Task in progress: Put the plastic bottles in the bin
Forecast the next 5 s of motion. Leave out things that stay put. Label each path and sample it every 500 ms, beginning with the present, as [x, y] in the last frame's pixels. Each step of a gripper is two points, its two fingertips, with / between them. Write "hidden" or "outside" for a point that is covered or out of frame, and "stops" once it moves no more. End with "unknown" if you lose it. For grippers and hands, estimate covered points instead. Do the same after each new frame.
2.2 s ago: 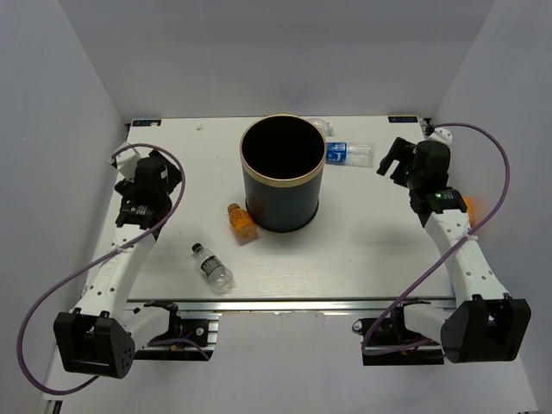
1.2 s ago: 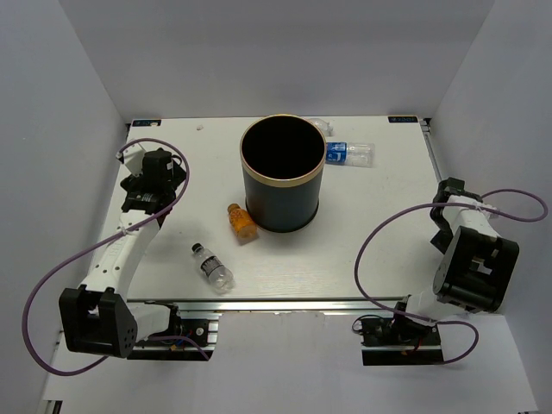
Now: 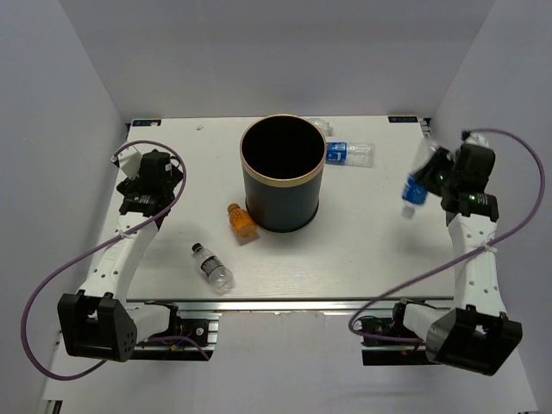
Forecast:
clear bottle with blue label: [419, 179] [288, 87] [288, 145] [298, 168] [296, 174] [295, 175] [298, 172] [300, 169] [296, 174] stops
clear bottle with black label: [213, 267] [213, 267] [213, 267] [215, 268] [210, 227] [217, 163] [261, 144] [276, 166] hidden hidden hidden
orange juice bottle: hidden [463, 214] [463, 214] hidden hidden [461, 216] [461, 216] [460, 215] [459, 212] hidden [399, 119]
robot's left gripper: [147, 194]/[168, 173] [162, 222]/[181, 200] [186, 250]/[206, 232] [205, 250]/[214, 244] [190, 235]/[198, 228] [188, 110]/[197, 102] [260, 103]/[269, 100] [253, 73]/[281, 66] [162, 139]/[183, 120] [154, 168]/[172, 146] [164, 186]/[182, 165]
robot's right gripper: [416, 172]/[427, 178] [285, 91]/[294, 84] [274, 118]/[296, 106] [358, 118]/[382, 121] [397, 128]/[421, 138] [430, 145]/[460, 153] [447, 181]/[477, 186] [449, 208]/[479, 210] [450, 213]/[476, 216] [450, 209]/[471, 213] [395, 122]/[417, 119]

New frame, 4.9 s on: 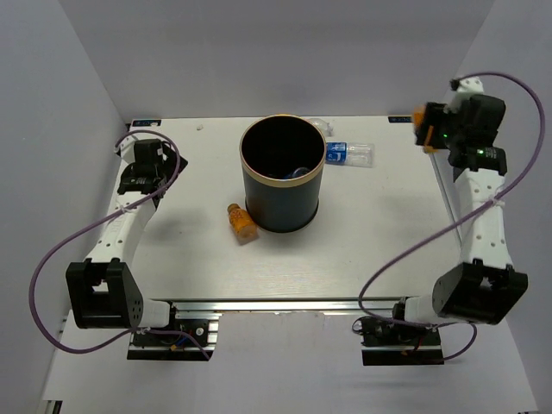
orange juice bottle: [425, 129] [311, 131] [284, 156] [276, 167] [270, 169] [270, 169] [269, 169] [266, 171] stops
orange juice bottle: [242, 223] [242, 223] [242, 223] [241, 224] [243, 199] [247, 158] [259, 133] [287, 164] stops
clear bottle with blue label: [344, 154] [344, 154] [344, 154] [344, 154] [344, 154] [344, 154] [344, 154] [344, 154] [344, 153] [343, 151] [343, 132]
robot's left gripper: [162, 183]/[180, 162] [186, 200]/[202, 180] [213, 215]/[231, 198] [230, 229]/[247, 212] [220, 228]/[233, 215] [179, 130]/[192, 118] [248, 125]/[271, 119] [248, 97]/[277, 94] [166, 135]/[190, 119] [165, 147]/[188, 130] [167, 157]/[190, 141]
robot's right gripper: [416, 130]/[439, 130] [292, 130]/[306, 117] [297, 135]/[320, 122] [369, 140]/[397, 143] [378, 146]/[406, 151] [387, 147]/[415, 153] [380, 146]/[408, 147] [359, 132]/[378, 114] [354, 155]/[363, 134] [345, 159]/[355, 140] [344, 160]/[351, 149]

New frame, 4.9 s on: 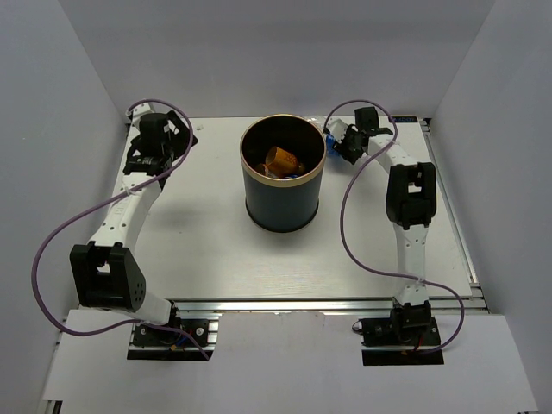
orange juice bottle: [284, 161] [284, 161] [284, 161] [293, 165] stops
clear bottle with blue label: [341, 148] [348, 93] [287, 113] [275, 165] stops
robot's left gripper: [166, 152]/[189, 135] [163, 157]/[186, 140] [166, 162]/[189, 146] [164, 168]/[188, 153] [169, 171]/[193, 156] [180, 171]/[202, 158] [187, 181]/[209, 169] [187, 180]/[209, 168] [187, 177]/[209, 164] stops
robot's right gripper: [345, 158]/[351, 147] [347, 111]/[359, 97] [283, 133]/[288, 114] [274, 131]/[281, 108] [326, 66]/[350, 58] [305, 100]/[324, 94] [288, 112]/[304, 103] [296, 134]/[310, 125] [298, 108]/[316, 97] [299, 122]/[316, 113] [312, 138]/[327, 125]

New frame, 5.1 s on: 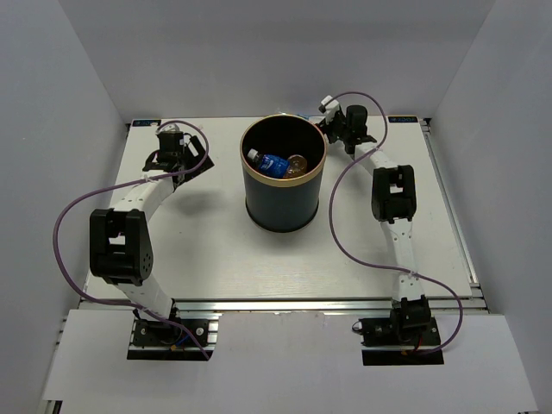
clear bottle with narrow light-blue label: [303, 123] [301, 118] [308, 67] [293, 122] [282, 130] [271, 124] [269, 128] [273, 126] [280, 128] [284, 129] [281, 145]
robot's left gripper: [189, 176]/[210, 164] [189, 176]/[211, 164] [184, 171]/[206, 159] [204, 157]/[225, 148] [213, 146]/[232, 137] stops
robot's right gripper: [312, 135]/[326, 123] [311, 135]/[321, 127] [323, 86]/[336, 74] [314, 137]/[320, 120] [306, 136]/[310, 117] [304, 123]/[304, 106] [298, 124]/[296, 106] [304, 122]/[300, 105] [308, 125]/[299, 100] [300, 130]/[292, 103] [291, 122]/[291, 90]

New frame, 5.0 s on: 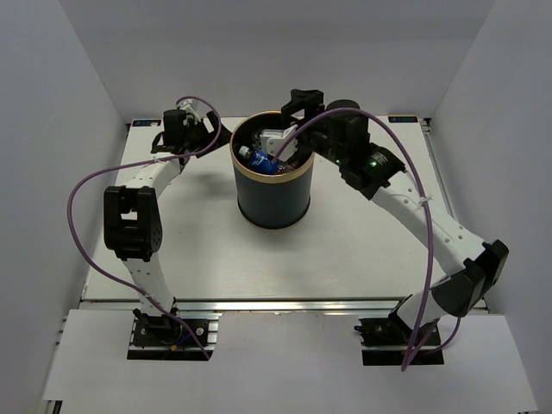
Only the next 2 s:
robot's left gripper: [217, 146]/[235, 137] [217, 146]/[235, 138] [217, 148]/[235, 140] [215, 152]/[234, 144] [210, 155]/[230, 147]
robot's right gripper: [291, 124]/[290, 92] [319, 78]/[344, 49] [336, 120]/[358, 118] [326, 131]/[344, 131] [325, 135]/[343, 135]

